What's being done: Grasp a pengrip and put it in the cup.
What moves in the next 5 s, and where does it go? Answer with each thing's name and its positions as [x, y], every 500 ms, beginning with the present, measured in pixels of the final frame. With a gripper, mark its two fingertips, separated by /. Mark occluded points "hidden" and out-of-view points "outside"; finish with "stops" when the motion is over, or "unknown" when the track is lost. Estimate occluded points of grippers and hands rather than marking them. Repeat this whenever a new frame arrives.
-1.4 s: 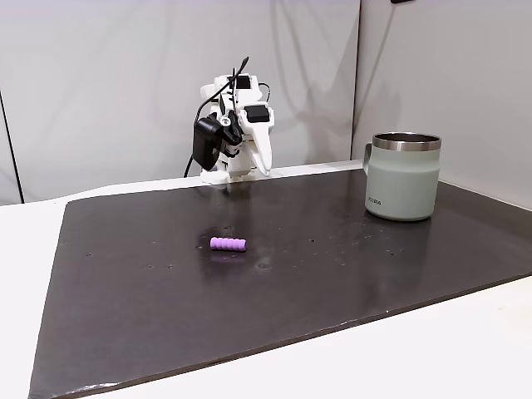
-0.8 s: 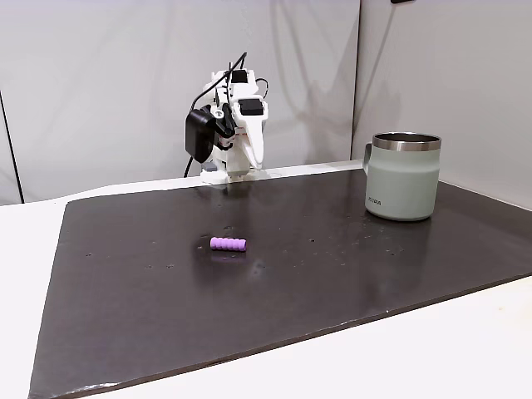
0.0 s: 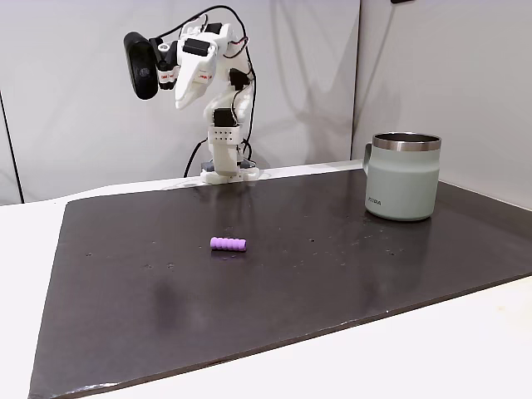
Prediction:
purple pen grip: [229, 244] [229, 244] [229, 244] [229, 244] [229, 244] [229, 244] [229, 244] [229, 244] [229, 241] [254, 156] hidden
white robot gripper: [178, 101]/[179, 109] [167, 94]/[169, 104] [165, 135]/[168, 141] [180, 167]/[179, 168] [198, 194]/[193, 191] [223, 220]/[214, 212] [236, 242]/[226, 232] [232, 251]/[224, 240] [226, 248]/[222, 240] [251, 159]/[243, 155] [298, 112]/[284, 113]

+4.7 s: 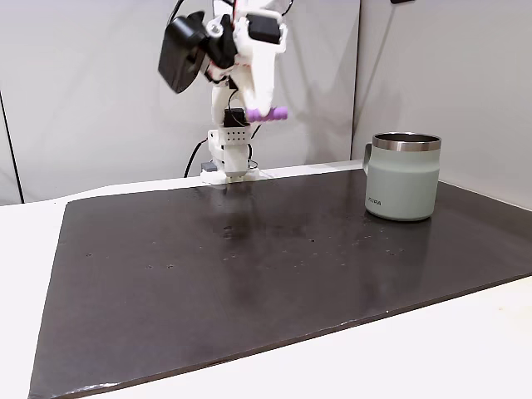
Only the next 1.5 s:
white robot gripper: [263, 116]/[254, 113] [321, 110]/[305, 114] [379, 105]/[356, 114] [437, 100]/[407, 115]

